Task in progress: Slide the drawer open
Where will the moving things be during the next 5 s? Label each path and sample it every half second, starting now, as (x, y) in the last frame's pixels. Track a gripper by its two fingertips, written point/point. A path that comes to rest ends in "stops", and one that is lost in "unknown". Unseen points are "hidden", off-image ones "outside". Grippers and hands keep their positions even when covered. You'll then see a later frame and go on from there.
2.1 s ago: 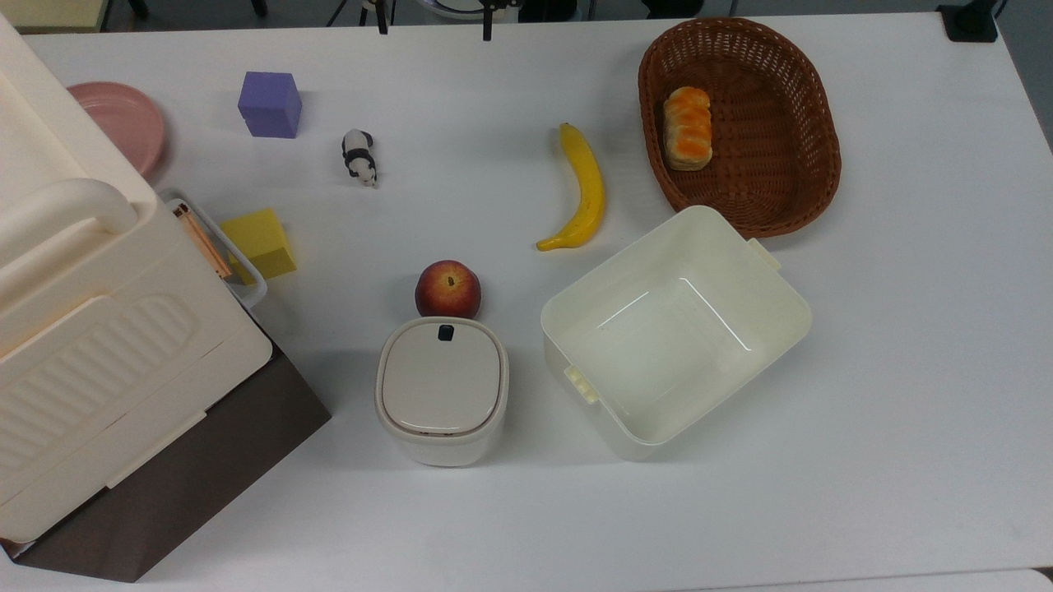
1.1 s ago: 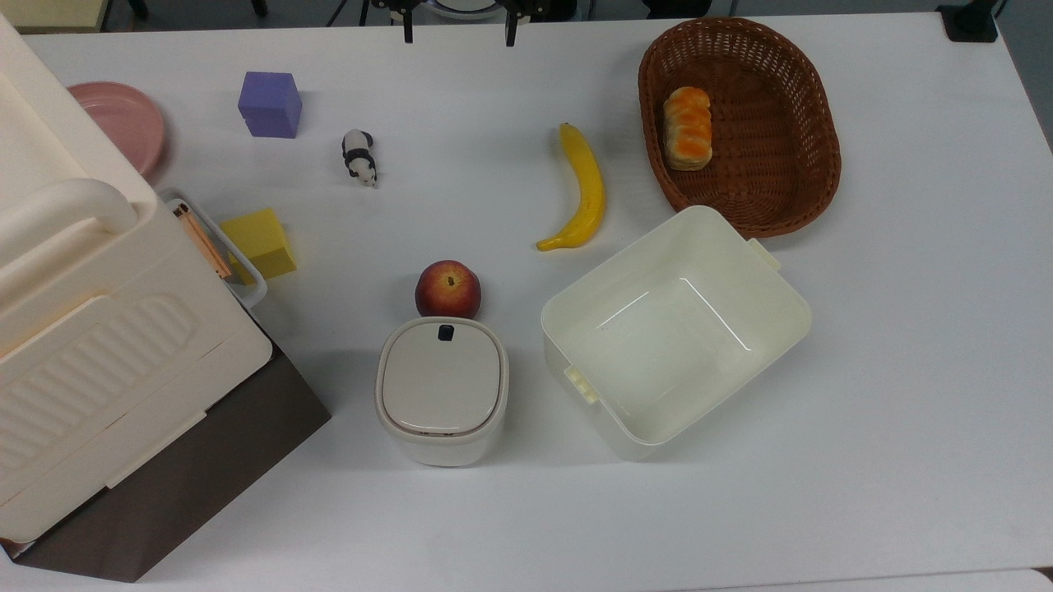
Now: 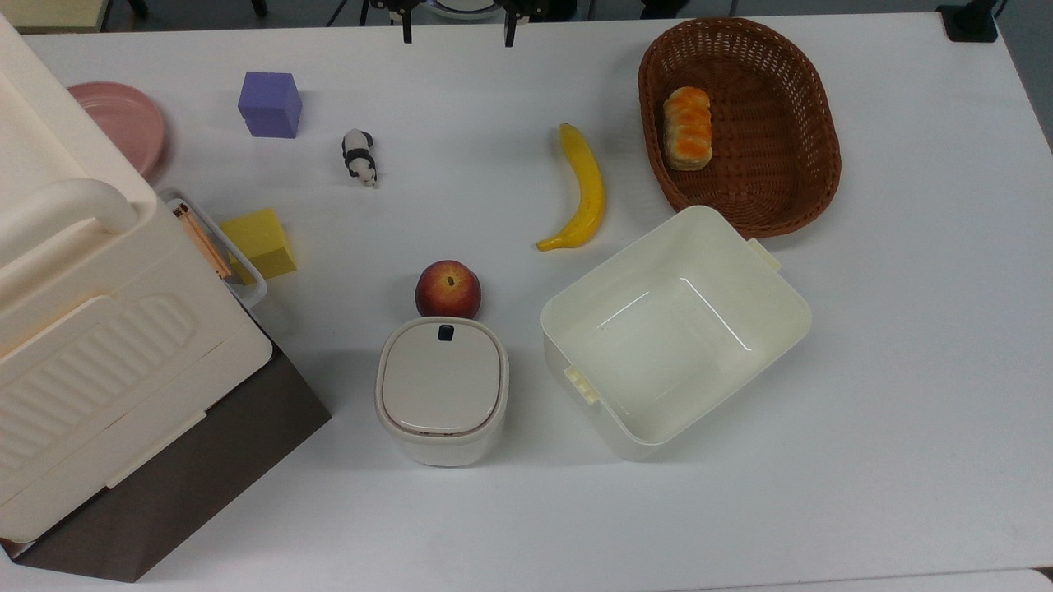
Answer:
gripper: (412, 36)/(504, 40) (372, 49)/(458, 28) (299, 79)/(373, 41) (282, 143)/(353, 105) (258, 174)/(331, 138) (230, 201)/(309, 172) (226, 216)/(303, 187) (218, 222)/(295, 194) (213, 231)/(290, 203) (208, 233)/(284, 205) (207, 237)/(280, 209)

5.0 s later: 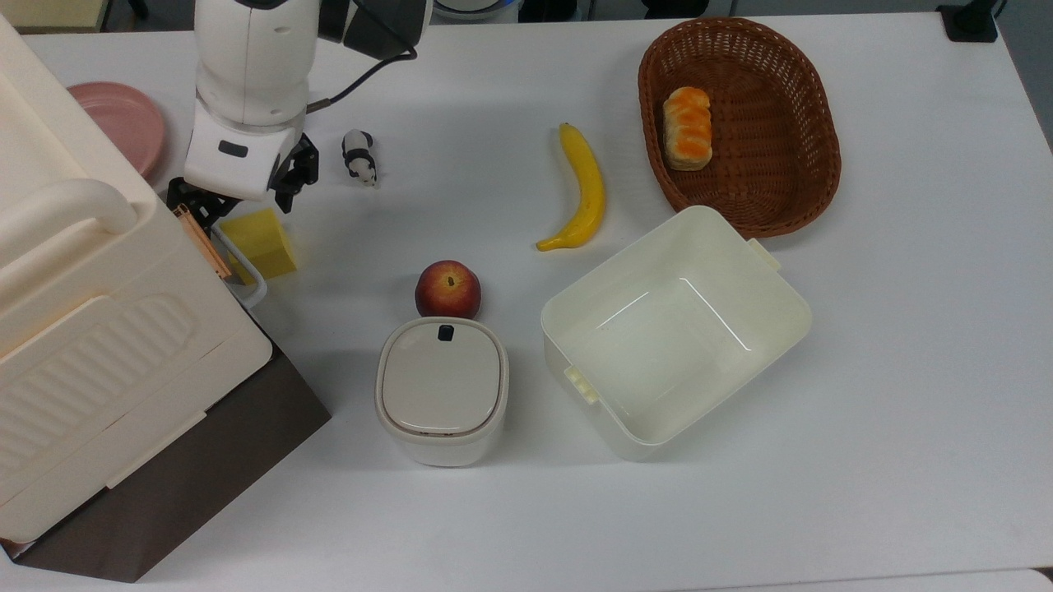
wooden drawer with white handle: (138, 307) (138, 307) (138, 307) (138, 307) (148, 301) (162, 292) (174, 284) (182, 280) (196, 271) (213, 260) (217, 257)
gripper: (206, 237)/(281, 208) (213, 238)/(273, 214) (212, 238)/(274, 214) (214, 238)/(275, 214) (225, 241)/(285, 215) (247, 246)/(305, 219) (273, 246)/(329, 218) (283, 247)/(339, 218) (296, 241)/(350, 210) (325, 235)/(378, 204) (327, 234)/(380, 204)

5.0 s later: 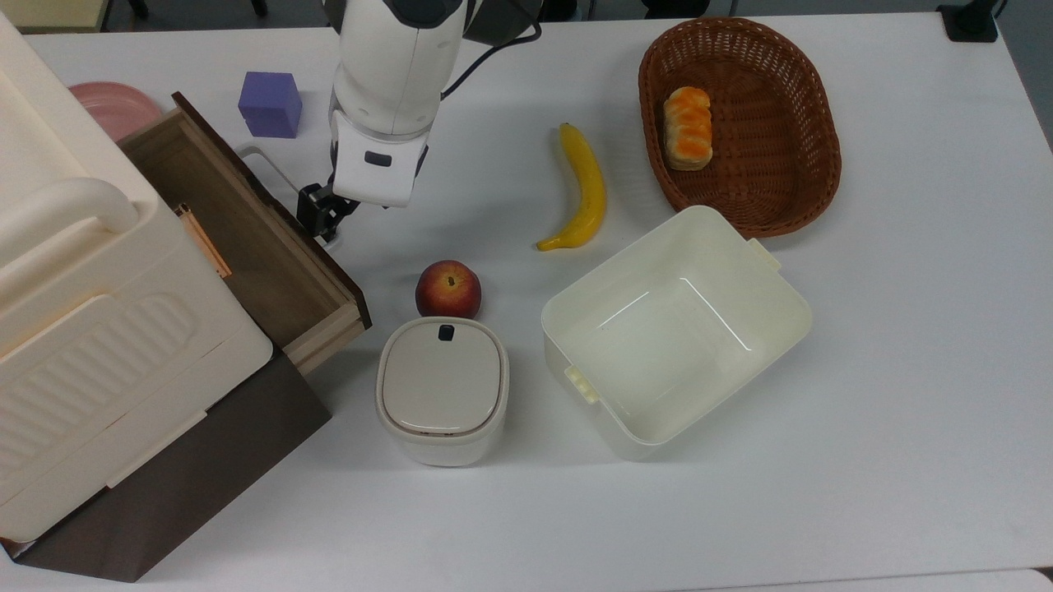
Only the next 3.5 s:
wooden drawer with white handle: (217, 257) (231, 250) (255, 244) (263, 242) stops
gripper: (328, 234)/(380, 204) (340, 229)/(392, 200) (373, 230)/(426, 201) (376, 228)/(438, 195) (363, 192)/(436, 168) (372, 131)/(457, 119) (351, 66)/(442, 83) (331, 44)/(420, 65)

